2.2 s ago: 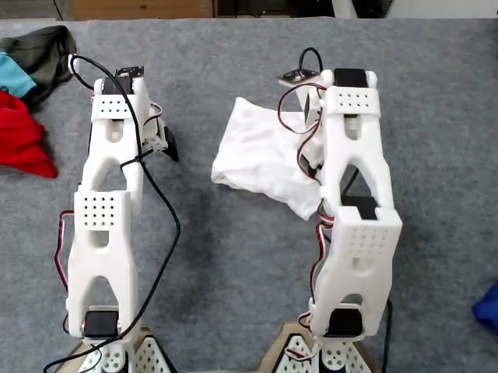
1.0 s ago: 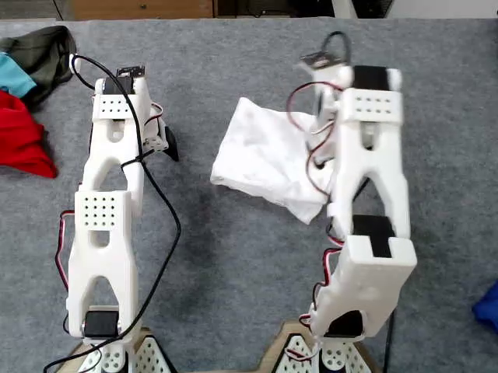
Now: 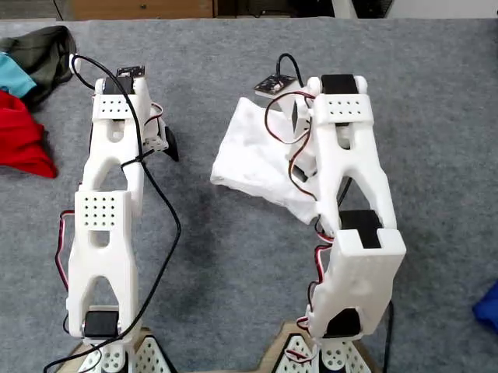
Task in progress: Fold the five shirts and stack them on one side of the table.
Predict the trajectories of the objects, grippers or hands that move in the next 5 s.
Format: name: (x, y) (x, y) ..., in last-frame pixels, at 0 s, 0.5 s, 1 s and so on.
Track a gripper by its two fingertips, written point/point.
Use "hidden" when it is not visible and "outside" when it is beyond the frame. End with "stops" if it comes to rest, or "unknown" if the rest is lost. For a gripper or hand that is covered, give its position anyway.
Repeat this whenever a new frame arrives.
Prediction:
right gripper: (305, 183)/(313, 180) (316, 186)/(324, 183) (315, 189)/(323, 185) (314, 192)/(322, 189) (312, 195)/(320, 192) (310, 204)/(318, 200) (310, 208)/(318, 205) (312, 225)/(320, 222) (303, 224)/(311, 220) (290, 211)/(297, 208) (294, 230)/(302, 227)

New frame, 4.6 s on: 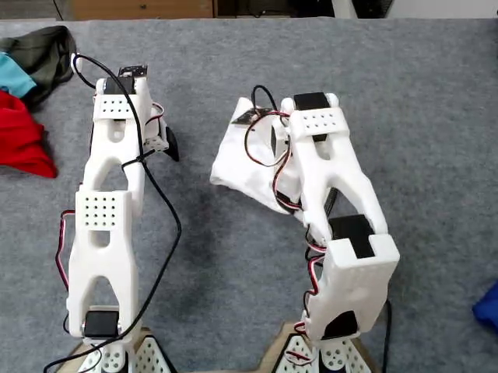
left gripper: (177, 161)/(145, 161) (177, 161)/(145, 161) (177, 161)/(145, 161) (182, 157)/(151, 156) (194, 148)/(165, 147) (209, 137)/(182, 136) (214, 133)/(187, 132) (217, 129)/(190, 128) (211, 126)/(183, 125) (201, 124)/(173, 123) (202, 124)/(174, 123)
right gripper: (290, 214)/(298, 211) (295, 235)/(303, 231) (296, 220)/(303, 216) (328, 185)/(337, 183) (347, 154)/(355, 154) (344, 141)/(353, 141) (340, 146)/(350, 146) (337, 150)/(347, 150) (335, 151)/(345, 151) (334, 146)/(342, 146) (331, 119)/(339, 119)

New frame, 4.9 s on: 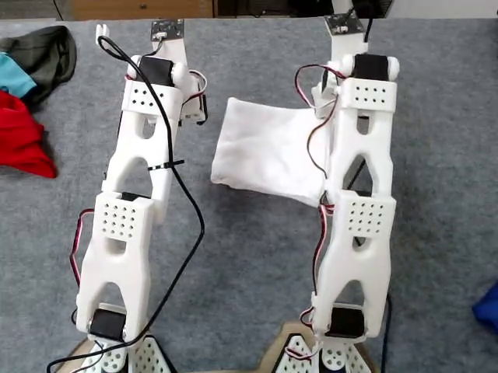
white shirt: (274, 150) (274, 149) (273, 149) (273, 148) (273, 148) (273, 148) (273, 148) (273, 148) (274, 148) (290, 146) (340, 145)
left gripper: (201, 124)/(173, 123) (209, 125)/(180, 124) (217, 126)/(186, 125) (228, 125)/(196, 123) (220, 122)/(186, 120) (202, 119)/(167, 117) (196, 118)/(160, 116) (193, 118)/(158, 116) (192, 118)/(156, 116) (186, 115)/(150, 114) (174, 108)/(135, 108)
right gripper: (331, 117)/(338, 117) (330, 127)/(340, 126) (329, 136)/(342, 135) (316, 163)/(331, 163) (304, 181)/(319, 183) (296, 177)/(310, 185) (292, 175)/(305, 185) (292, 177)/(302, 185) (295, 179)/(302, 186) (322, 175)/(327, 181) (388, 170)/(392, 175)

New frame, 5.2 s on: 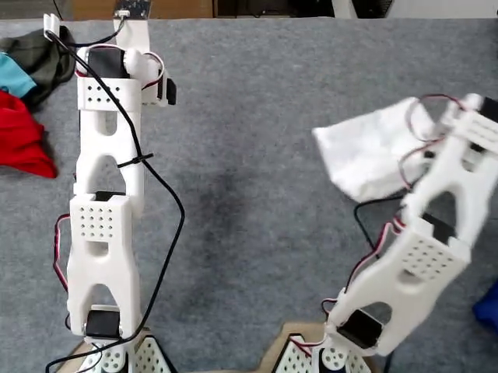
white shirt: (378, 148) (464, 213) (495, 268) hidden hidden (488, 326) stops
left gripper: (173, 104)/(134, 105) (173, 104)/(134, 105) (171, 103)/(132, 103) (170, 100)/(129, 102) (169, 99)/(128, 101) (169, 99)/(128, 101) (168, 99)/(127, 101) (44, 111)/(21, 127) outside outside (17, 146)/(9, 149)
right gripper: (423, 175)/(427, 181) (492, 256)/(496, 262) outside outside outside outside outside (415, 119)/(438, 127) (323, 116)/(348, 120) (307, 131)/(335, 134) (307, 132)/(335, 135)

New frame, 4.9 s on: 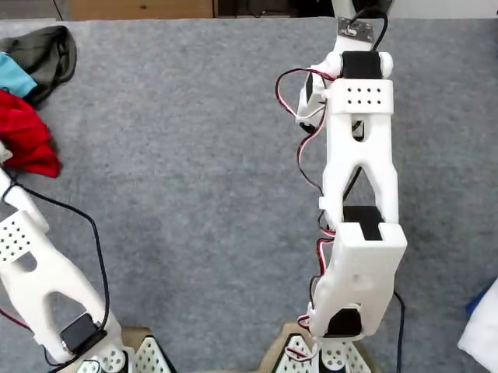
red shirt: (21, 136) (37, 135) (53, 134) (61, 132) (61, 131) (61, 131) (65, 130) (69, 129) (73, 127) (115, 152) (179, 183)
left gripper: (11, 151)/(3, 154) (40, 127)/(32, 131) (69, 104)/(60, 108) (156, 79)/(127, 84) (89, 96)/(57, 107) (35, 132)/(12, 142) (41, 138)/(23, 146) (58, 136)/(44, 141) (75, 134)/(65, 137) (164, 148)/(154, 148) (240, 186)/(226, 183)
right gripper: (307, 132)/(335, 135) (307, 132)/(335, 135) (307, 132)/(335, 135) (328, 124)/(356, 129) (338, 150)/(365, 157) (320, 159)/(347, 163) (313, 159)/(340, 163) (310, 159)/(337, 162) (307, 159)/(335, 162) (328, 161)/(355, 166) (394, 175)/(419, 187)

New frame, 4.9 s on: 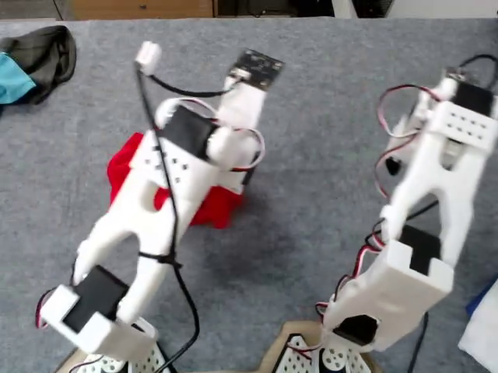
red shirt: (174, 180) (199, 194) (209, 199) (209, 199) (207, 199) (203, 198) (204, 192) (218, 159) (219, 125) (185, 115) (153, 113)
left gripper: (240, 192)/(230, 189) (241, 161)/(211, 159) (148, 167)/(108, 172) (44, 210)/(18, 225) (21, 241)/(3, 261) (31, 258)/(7, 281) (41, 270)/(14, 295) (56, 259)/(27, 284) (70, 249)/(41, 274) (75, 245)/(47, 270) (75, 245)/(47, 270)
right gripper: (392, 173)/(417, 186) (403, 179)/(428, 193) (336, 169)/(362, 173) (215, 185)/(241, 175) (164, 203)/(184, 191) (161, 207)/(174, 198) (166, 195)/(174, 190) (204, 123)/(212, 120) (213, 80)/(222, 77) (171, 77)/(181, 71) (140, 78)/(152, 71)

